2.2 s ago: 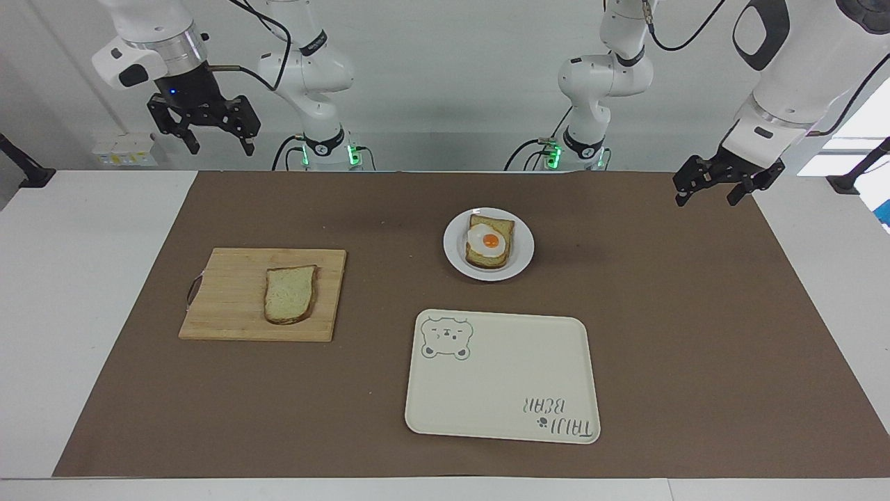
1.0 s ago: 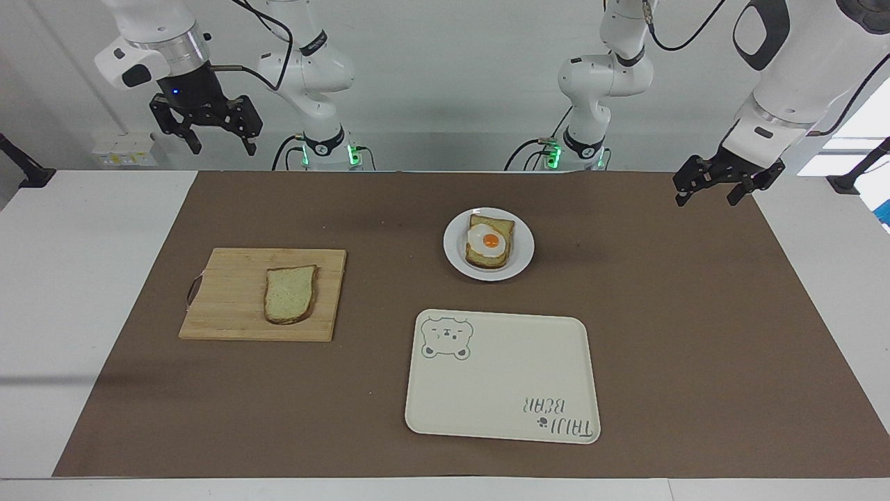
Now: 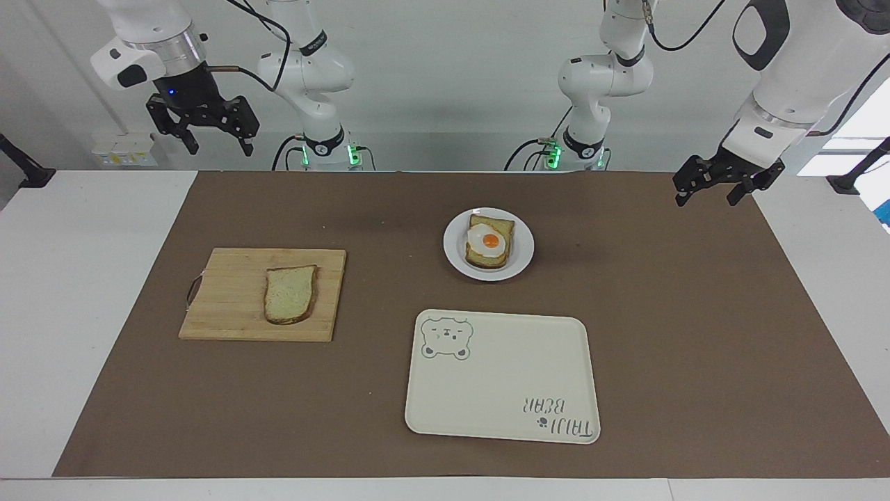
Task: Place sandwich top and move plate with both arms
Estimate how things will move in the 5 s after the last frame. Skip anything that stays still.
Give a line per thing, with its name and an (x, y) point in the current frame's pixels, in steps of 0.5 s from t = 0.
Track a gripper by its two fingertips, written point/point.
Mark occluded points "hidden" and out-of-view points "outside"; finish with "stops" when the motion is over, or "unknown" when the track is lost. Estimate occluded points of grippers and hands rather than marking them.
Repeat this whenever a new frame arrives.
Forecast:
robot's right gripper: (196, 150)/(247, 152) (196, 150)/(247, 152) (196, 150)/(247, 152) (196, 150)/(247, 152) (196, 150)/(247, 152) (194, 147)/(245, 149) (197, 184)/(246, 187) (215, 258)/(259, 258) (238, 290)/(277, 289) (245, 295)/(280, 290) (257, 296)/(287, 292)

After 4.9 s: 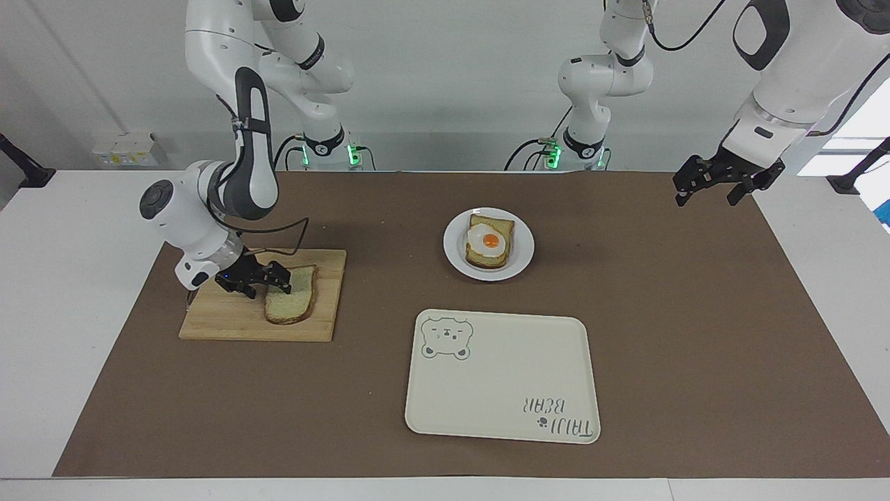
plain bread slice: (291, 294) (291, 294) (290, 295) (278, 296) (289, 284) (369, 268) (480, 249) (525, 236) (520, 239) (512, 240) (507, 239)
robot's right gripper: (255, 295)/(287, 291) (281, 295)/(290, 295) (291, 296)/(291, 296) (287, 293)/(287, 293) (282, 271)/(282, 271) (373, 257)/(373, 257) (496, 235)/(496, 235) (545, 217)/(545, 217) (525, 229)/(525, 229) (515, 230)/(515, 230) (495, 246)/(516, 236)

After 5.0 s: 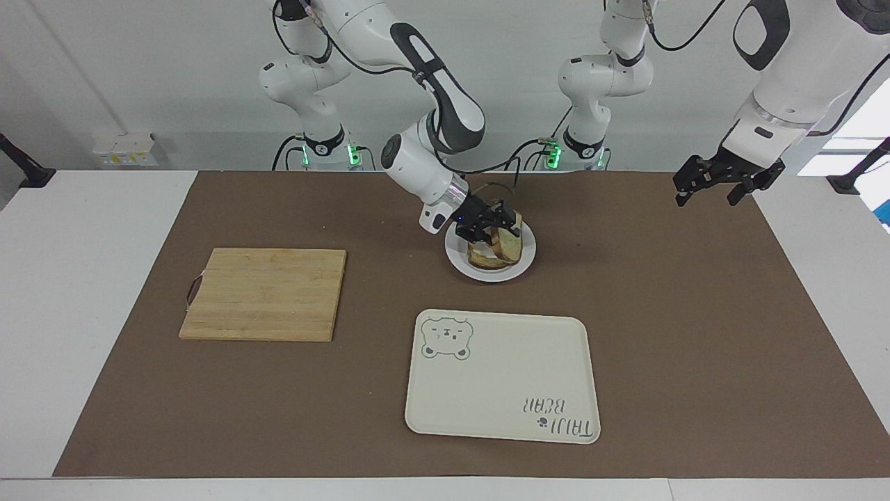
plain bread slice: (508, 239) (502, 237) (501, 235) (501, 235) (501, 235) (501, 235) (501, 235) (501, 235) (496, 234) (488, 233) (484, 232)
robot's left gripper: (682, 202)/(730, 201) (682, 202)/(730, 201) (677, 200)/(724, 200) (635, 213)/(676, 219) (591, 242)/(626, 248) (546, 247)/(578, 254) (526, 240)/(556, 249) (526, 240)/(552, 248) (522, 239)/(548, 247) (509, 234)/(531, 243) (509, 236)/(529, 243)
robot's right gripper: (497, 245)/(517, 236) (463, 265)/(494, 248) (402, 294)/(437, 279) (345, 307)/(384, 292) (310, 286)/(354, 278) (268, 246)/(316, 245) (218, 196)/(269, 198) (193, 165)/(245, 168) (204, 160)/(254, 164) stops

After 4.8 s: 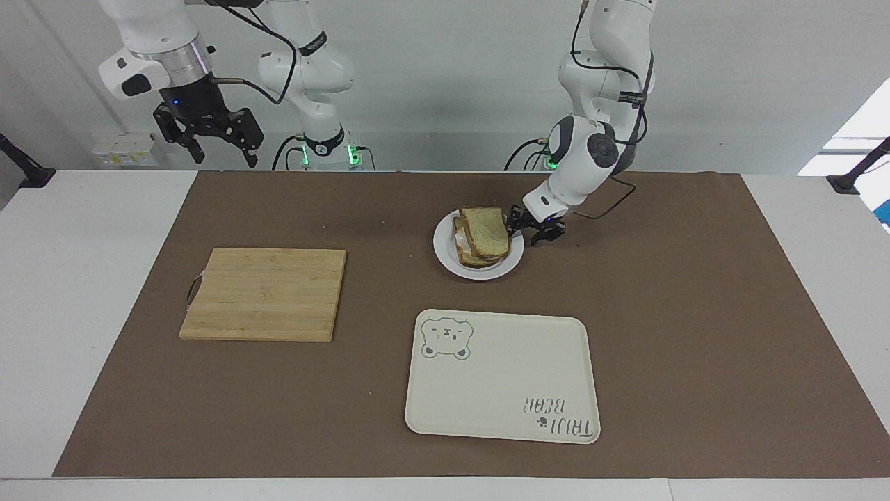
plain bread slice: (485, 232) (481, 231) (478, 230) (479, 227) (490, 228) (510, 241) (529, 258) (536, 279) (531, 304) (503, 325) (490, 336)
white round plate: (478, 245) (478, 245) (478, 245) (478, 242) (488, 244) (508, 259) (527, 276) (535, 298) (530, 323) (501, 343) (486, 353)
toast with fried egg: (477, 242) (477, 242) (477, 242) (477, 239) (487, 241) (508, 256) (527, 273) (535, 296) (530, 321) (501, 341) (486, 350)
robot's left gripper: (508, 235)/(529, 243) (503, 234)/(522, 244) (503, 236)/(517, 244) (500, 239)/(504, 241) (514, 242)/(516, 244) (540, 255)/(542, 256) (559, 269)/(561, 270) (570, 292)/(571, 293) (568, 313)/(570, 315) (528, 347)/(530, 348) (525, 350)/(535, 356)

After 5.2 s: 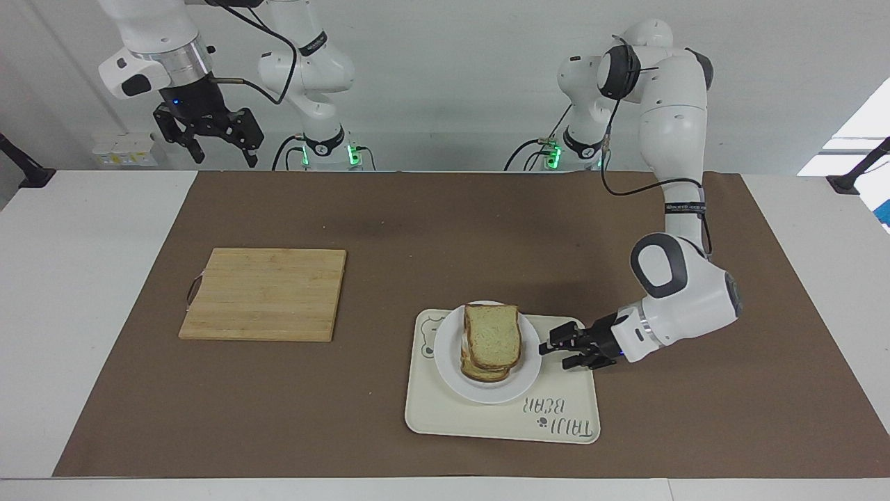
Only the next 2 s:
robot's left gripper: (543, 351)/(563, 364) (605, 330)/(644, 341) (657, 274)/(705, 276) (682, 196)/(732, 197) (673, 185)/(722, 187)

